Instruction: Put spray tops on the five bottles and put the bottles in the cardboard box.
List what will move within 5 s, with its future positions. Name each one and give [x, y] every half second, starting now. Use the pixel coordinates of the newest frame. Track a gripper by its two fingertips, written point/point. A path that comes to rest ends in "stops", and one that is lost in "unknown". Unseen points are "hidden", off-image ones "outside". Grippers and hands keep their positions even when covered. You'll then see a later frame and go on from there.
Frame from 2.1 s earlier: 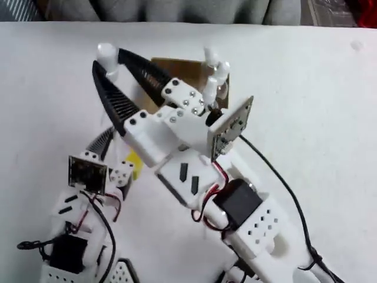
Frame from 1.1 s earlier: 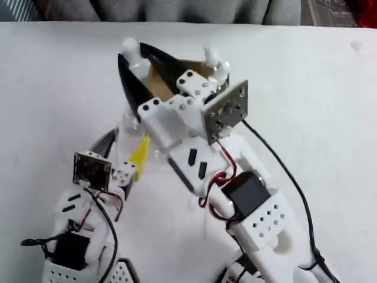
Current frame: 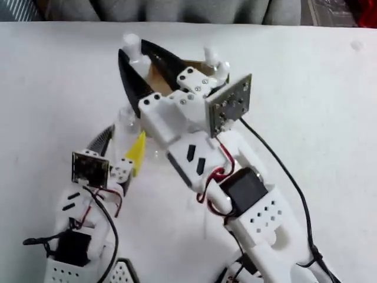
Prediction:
white spray top: [137, 58] [139, 51] [138, 50] [135, 54] [123, 77] [116, 93] [119, 97] [125, 100] [127, 103] stops
right gripper: [120, 48]/[142, 39] [123, 42]/[146, 33] [121, 41]/[144, 33] [118, 45]/[140, 37] [106, 71]/[127, 62] [102, 91]/[120, 82] [108, 96]/[126, 87] [119, 86]/[137, 81] [137, 64]/[151, 60] [128, 79]/[142, 75] [138, 81]/[151, 77]

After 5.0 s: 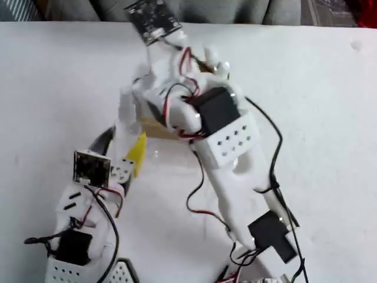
white spray top: [127, 103] [123, 103] [95, 100] [97, 100] [100, 101] [102, 102] [100, 104] [98, 107] [95, 104] [103, 74] [138, 51]
clear plastic bottle: [127, 132] [124, 133] [107, 128] [110, 129] [114, 130] [116, 130] [117, 129] [118, 129] [117, 125] [125, 98] [151, 78]
left gripper: [115, 124]/[145, 131] [111, 124]/[142, 131] [94, 119]/[123, 118] [97, 121]/[125, 119] [100, 122]/[128, 120] [103, 123]/[131, 121] [103, 121]/[131, 119] [103, 119]/[131, 116] [98, 117]/[130, 113] [106, 87]/[140, 86] [137, 67]/[168, 66]
right gripper: [138, 81]/[151, 77] [184, 107]/[194, 103] [164, 160]/[173, 154] [150, 163]/[159, 155] [136, 165]/[145, 156] [126, 166]/[134, 156] [129, 165]/[137, 157] [133, 163]/[141, 157] [224, 172]/[230, 168] [259, 179]/[266, 177] [259, 179]/[266, 177]

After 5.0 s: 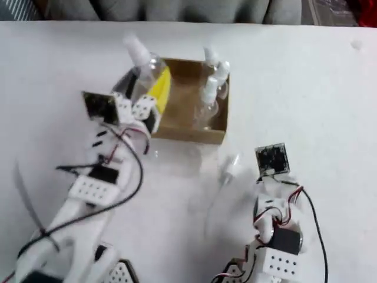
white spray top: [138, 51] [156, 43] [158, 44] [158, 47] [157, 48] [158, 48] [160, 48] stops
clear plastic bottle: [151, 78] [162, 71] [163, 71] [162, 72] stops
left gripper: [137, 67]/[168, 66] [148, 62]/[178, 61] [150, 61]/[179, 60] [150, 63]/[176, 62] [148, 63]/[174, 62] [148, 63]/[174, 63] [148, 64]/[175, 65] [148, 64]/[178, 68] [148, 65]/[179, 70] [143, 71]/[176, 75] [138, 86]/[173, 89]

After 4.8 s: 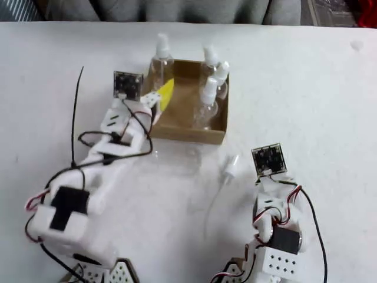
clear plastic bottle: [169, 157] [169, 157] [169, 157] [169, 157] [169, 157] [169, 157] [169, 157] [166, 157] [160, 162] [154, 171] [154, 171]
left gripper: [139, 75]/[174, 78] [136, 101]/[171, 104] [116, 134]/[149, 136] [98, 156]/[127, 157] [93, 161]/[105, 162] [90, 158]/[96, 158] stops
right gripper: [258, 180]/[265, 178] [258, 180]/[265, 178] [258, 180]/[265, 178] [258, 180]/[265, 178] [243, 180]/[249, 178] [210, 182]/[216, 177] [203, 159]/[210, 156] [197, 157]/[204, 154] [191, 160]/[199, 157] [187, 168]/[195, 165] [181, 155]/[189, 152]

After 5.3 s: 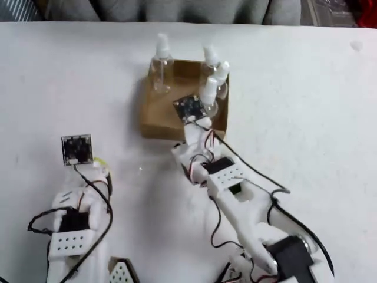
clear plastic bottle: [154, 171] [151, 173] [148, 183] [143, 188] [140, 190] [140, 190] [140, 190] [140, 189] [140, 187] stops
left gripper: [90, 158]/[96, 158] [90, 158]/[96, 158] [90, 158]/[96, 158] [92, 158]/[100, 157] [97, 163]/[110, 163] [104, 172]/[124, 173] [110, 168]/[134, 169] [115, 166]/[143, 166] [117, 172]/[148, 169] [118, 179]/[152, 173] [119, 178]/[151, 175]
right gripper: [176, 146]/[184, 144] [186, 171]/[193, 168] [173, 193]/[180, 189] [171, 196]/[178, 192] [174, 194]/[180, 190] [178, 190]/[185, 186] stops

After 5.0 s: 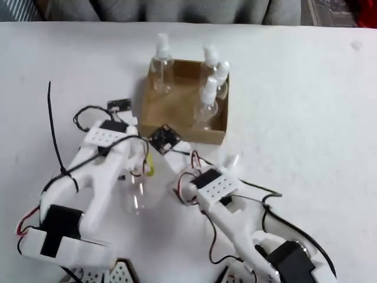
clear plastic bottle: [138, 185] [131, 185] [130, 185] [130, 185] [129, 187] [126, 187] [124, 187] [124, 187] [122, 181] [119, 174] [117, 147]
white spray top: [227, 176] [227, 176] [227, 176] [227, 176] [227, 176] [227, 176] [227, 176] [225, 176] [226, 169] [227, 162] [230, 151]
left gripper: [119, 178]/[151, 175] [118, 176]/[148, 177] [118, 175]/[148, 176] [116, 175]/[150, 176] [115, 179]/[152, 181] [115, 178]/[149, 179] [115, 177]/[146, 178] [115, 177]/[147, 178] [111, 170]/[143, 172] [107, 164]/[139, 166] [103, 156]/[137, 158]
right gripper: [178, 190]/[184, 186] [186, 187]/[193, 184] [223, 169]/[231, 167] [222, 163]/[237, 160] [222, 163]/[237, 160] [221, 163]/[237, 160] [226, 162]/[245, 162] [222, 166]/[239, 167] [223, 160]/[238, 160] [224, 153]/[237, 154] [227, 149]/[239, 149]

